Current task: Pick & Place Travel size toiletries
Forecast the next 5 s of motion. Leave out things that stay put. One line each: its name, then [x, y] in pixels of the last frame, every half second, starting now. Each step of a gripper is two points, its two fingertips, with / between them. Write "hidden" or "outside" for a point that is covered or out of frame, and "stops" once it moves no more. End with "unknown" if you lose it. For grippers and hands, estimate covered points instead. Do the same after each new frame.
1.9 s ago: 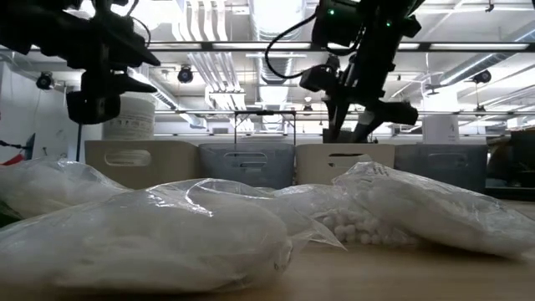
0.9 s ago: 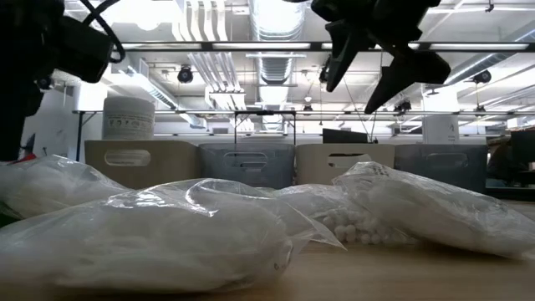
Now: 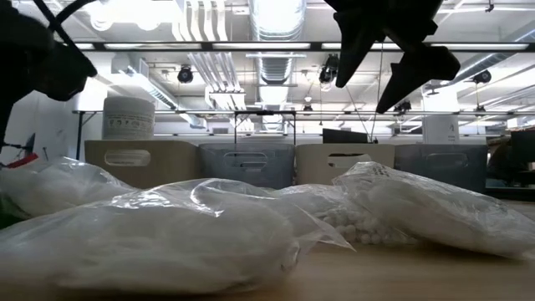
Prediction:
green travel bottle: hidden hidden hidden [136, 62] [167, 125] hidden hidden hidden hidden hidden hidden
green travel bottle: [5, 215] [5, 213] [5, 212] [5, 212] [5, 212] [5, 212] [5, 212] [5, 212] [5, 212] [2, 180] [91, 126]
robot's left gripper: outside outside outside [142, 73]/[156, 56] [160, 141]/[178, 130] [161, 124]/[185, 102] [17, 100]/[48, 60] outside outside outside [101, 75]/[119, 62]
robot's right gripper: [342, 87]/[378, 112] [343, 89]/[380, 113] [335, 73]/[370, 99] [330, 46]/[362, 74] [332, 48]/[368, 78] [334, 51]/[369, 79] [341, 57]/[379, 84] [348, 60]/[380, 84] [365, 66]/[397, 88] [367, 67]/[396, 86] [363, 54]/[393, 77]

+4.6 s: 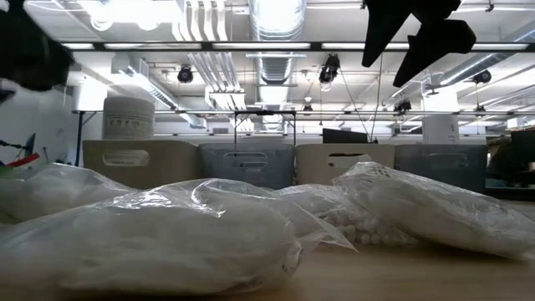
green travel bottle: [2, 172] [114, 114] hidden hidden hidden hidden hidden hidden hidden hidden hidden
robot's left gripper: outside [130, 77]/[145, 66] [160, 144]/[175, 138] [151, 152]/[175, 142] [179, 93]/[193, 64] [210, 112]/[235, 84] [244, 164]/[284, 154] [231, 185]/[270, 184] [214, 219]/[249, 225] [219, 226]/[242, 231] [167, 121]/[180, 115]
robot's right gripper: [367, 67]/[395, 86] [361, 53]/[392, 76] [359, 54]/[392, 77] [358, 54]/[394, 79] [359, 56]/[395, 79] [362, 55]/[400, 80] [377, 55]/[413, 80] [384, 54]/[420, 79] [384, 55]/[420, 80] [389, 60]/[424, 82] [387, 50]/[421, 73]

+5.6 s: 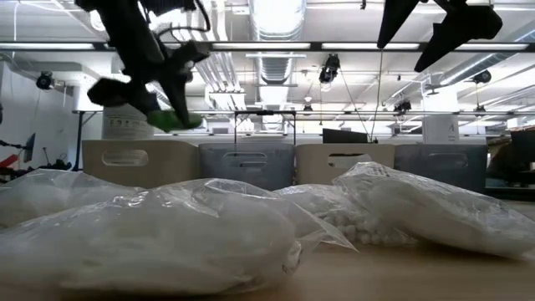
black razor: hidden hidden hidden hidden hidden hidden hidden hidden hidden [172, 87] [254, 47]
robot's left gripper: [173, 129]/[188, 122] [157, 159]/[180, 152] [181, 101]/[201, 80] [101, 48]/outside [115, 71]/[71, 48] [140, 134]/[93, 133] [172, 198]/[135, 209] [176, 205]/[155, 211] [159, 224]/[147, 227] [170, 138]/[167, 137] [265, 42]/[266, 40]
robot's right gripper: [381, 49]/[416, 72] [380, 50]/[417, 73] [367, 36]/[403, 67] [326, 9]/[359, 64] [261, 53]/[305, 91] [286, 32]/[331, 69] [289, 34]/[333, 69] [295, 27]/[338, 64] [304, 31]/[346, 66] [303, 1]/[341, 40] outside

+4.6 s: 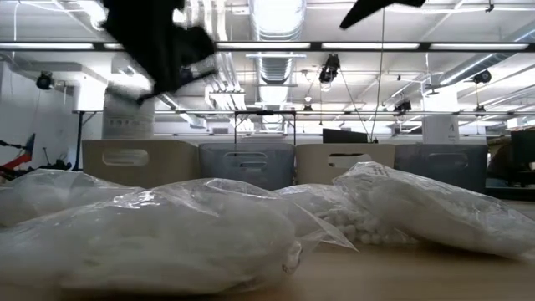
black razor: [172, 87] [270, 37] [294, 2] hidden hidden hidden hidden hidden [422, 69] [409, 139] [416, 157]
robot's left gripper: [178, 94]/[174, 92] [277, 42]/[278, 39] outside outside outside outside outside outside [287, 33]/[294, 5] [250, 55]/[252, 30] [224, 78]/[225, 53]
robot's right gripper: outside/[342, 28] outside outside outside outside outside outside outside [413, 48]/[415, 49] [398, 128]/[400, 129] [406, 153]/[414, 155]

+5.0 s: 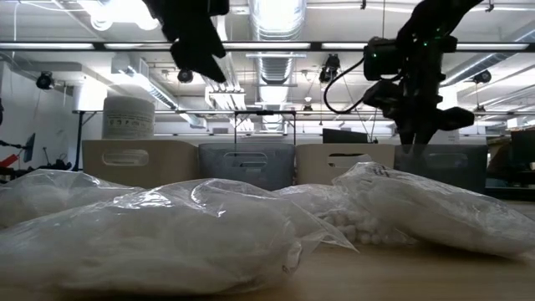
clear bag of cotton balls: [55, 201] [55, 201] [55, 201] [55, 201] [55, 201] [55, 201] [57, 201] [60, 202] [64, 202] [74, 198] [103, 183]
robot's left gripper: [224, 78]/[225, 53] [191, 78]/[180, 45] [125, 106]/[107, 46] [10, 153]/[29, 85] outside/[38, 150] [7, 243]/[54, 167] outside [23, 233]/[37, 202] [81, 219]/[99, 176] [64, 214]/[73, 181] [87, 195]/[89, 183]
robot's right gripper: [406, 153]/[414, 155] [392, 143]/[414, 151] [392, 83]/[417, 102] [439, 97]/[480, 121] [433, 95]/[480, 124] [431, 97]/[475, 123] [434, 98]/[474, 122] [432, 97]/[478, 123] stops

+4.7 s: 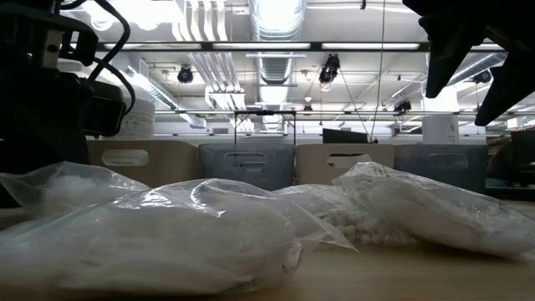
clear bag of cotton balls: [79, 196] [119, 175] [197, 103] [247, 102] [253, 153] [249, 166] stops
clear bag of white cotton pads: [164, 240] [179, 243] [186, 244] [186, 244] [186, 244] [186, 244] [186, 244] [186, 244] [190, 242] [210, 231] [225, 221]
robot's left gripper: [78, 204]/[86, 177] [102, 170]/[102, 167] [185, 72]/[185, 72] [239, 88]/[239, 88] [248, 149]/[248, 149] [235, 148]/[237, 149] [232, 71]/[227, 59] [182, 101]/[145, 59] [183, 199]/[132, 153] [200, 241]/[151, 218] [228, 231]/[192, 231]
robot's right gripper: [432, 98]/[479, 125] [435, 100]/[477, 123] [437, 100]/[474, 121] [434, 99]/[472, 121] [430, 98]/[477, 123] [427, 96]/[482, 125] [442, 95]/[496, 126] [442, 93]/[491, 124] [451, 86]/[497, 121] [470, 83]/[512, 119] [469, 86]/[514, 124]

